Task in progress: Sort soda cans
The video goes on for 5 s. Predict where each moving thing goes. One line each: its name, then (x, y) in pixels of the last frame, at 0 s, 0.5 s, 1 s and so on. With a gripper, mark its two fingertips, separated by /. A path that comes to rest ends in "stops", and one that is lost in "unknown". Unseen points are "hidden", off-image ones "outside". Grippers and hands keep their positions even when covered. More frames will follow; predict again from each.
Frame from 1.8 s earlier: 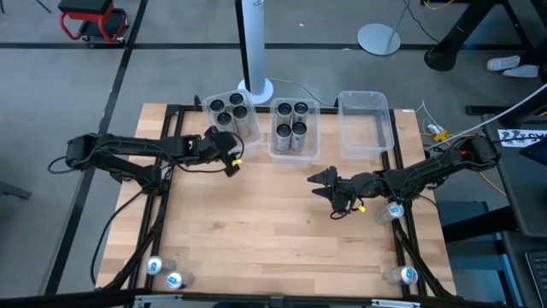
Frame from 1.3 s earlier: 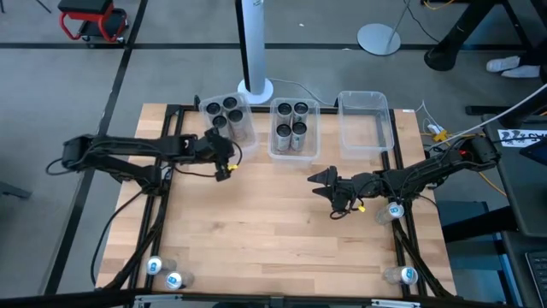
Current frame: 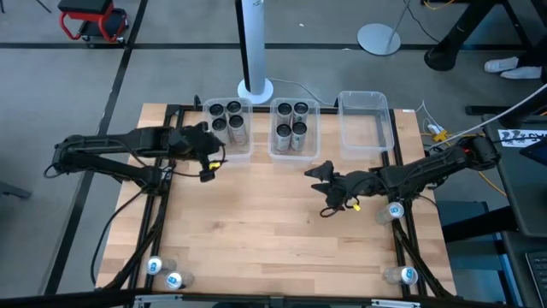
blue and silver can: (390, 213) (390, 213) hidden hidden hidden hidden (357, 195) (344, 169) hidden hidden hidden
robot's left gripper: (225, 145)/(227, 160) (243, 155)/(244, 172) (248, 161)/(248, 177) stops
robot's right gripper: (311, 186)/(304, 174) (344, 193)/(331, 171) (381, 223)/(372, 200) (398, 225)/(387, 202) (397, 220)/(388, 198) (395, 217)/(389, 203) (379, 207)/(374, 194) (358, 158)/(355, 145) (370, 117)/(368, 105) (377, 111)/(375, 99) (373, 113)/(371, 102)

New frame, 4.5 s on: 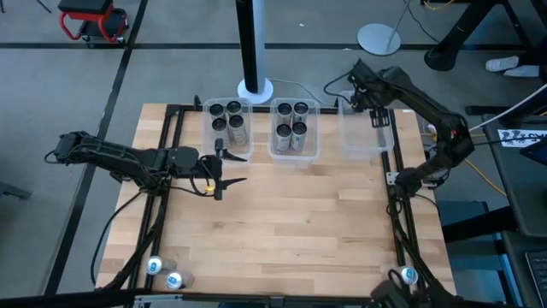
robot's right gripper: (377, 111)/(375, 99) (373, 113)/(371, 102) (371, 116)/(369, 102) (381, 109)/(378, 94) (363, 122)/(358, 105) (348, 175)/(339, 157) (362, 218)/(352, 199) (375, 249)/(363, 230) (391, 273)/(380, 253) (398, 283)/(391, 261) (402, 283)/(394, 262)

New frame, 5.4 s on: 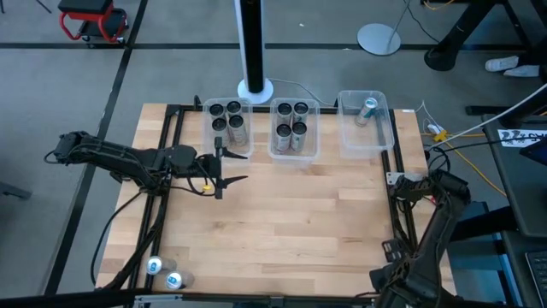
robot's right gripper: (408, 285)/(399, 264) (411, 285)/(402, 265) (413, 283)/(403, 264) (407, 273)/(399, 259) (351, 223)/(342, 212) (338, 172)/(329, 162) (355, 129)/(347, 119) (377, 107)/(369, 96) (367, 103)/(356, 97) (362, 107)/(351, 102) (360, 110)/(349, 104)

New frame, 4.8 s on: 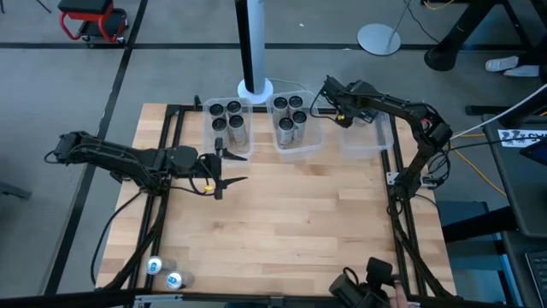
robot's left gripper: (248, 161)/(248, 177) (248, 161)/(248, 177) (248, 161)/(248, 177) (248, 161)/(248, 177) (246, 173)/(247, 187) (251, 181)/(251, 195) (234, 219)/(232, 233) (242, 260)/(236, 276) (265, 250)/(262, 267) (238, 246)/(236, 271) (185, 263)/(190, 286)
robot's right gripper: (361, 109)/(351, 103) (362, 111)/(347, 102) (366, 107)/(355, 99) (360, 113)/(350, 103) (331, 160)/(321, 151) (314, 195)/(307, 189) (315, 205)/(311, 197) (313, 207)/(311, 198) (311, 209)/(308, 199) (307, 212)/(303, 203) (306, 213)/(302, 203)

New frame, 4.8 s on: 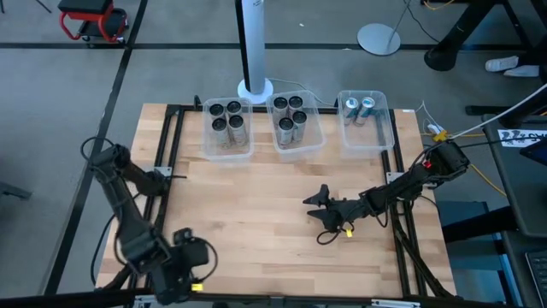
blue and silver can: hidden (179, 280) (179, 280) hidden hidden hidden hidden hidden hidden hidden (259, 215)
robot's left gripper: (203, 256)/(205, 280) (171, 264)/(177, 287) (174, 265)/(179, 287) (175, 266)/(182, 287) (185, 270)/(189, 284) (214, 251)/(215, 266) (249, 214)/(247, 229) (259, 207)/(257, 220) (264, 206)/(261, 221) (252, 202)/(251, 219) (222, 204)/(223, 223)
robot's right gripper: (307, 213)/(303, 203) (306, 213)/(302, 203) (306, 216)/(302, 205) (306, 216)/(302, 205) (307, 219)/(303, 209) (312, 231)/(308, 221) (315, 233)/(312, 223) (315, 230)/(312, 220) (315, 229)/(313, 219) (313, 227)/(312, 217) (293, 228)/(289, 219)

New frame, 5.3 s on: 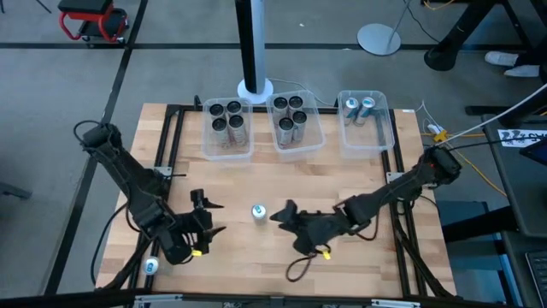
robot's right gripper: (279, 225)/(271, 218) (256, 212)/(247, 200) (266, 221)/(251, 203) (264, 223)/(249, 206) (262, 221)/(248, 204) (261, 222)/(250, 211) (271, 214)/(261, 204) (308, 183)/(300, 170) (344, 128)/(343, 113) (354, 110)/(355, 96) (350, 119)/(352, 106)

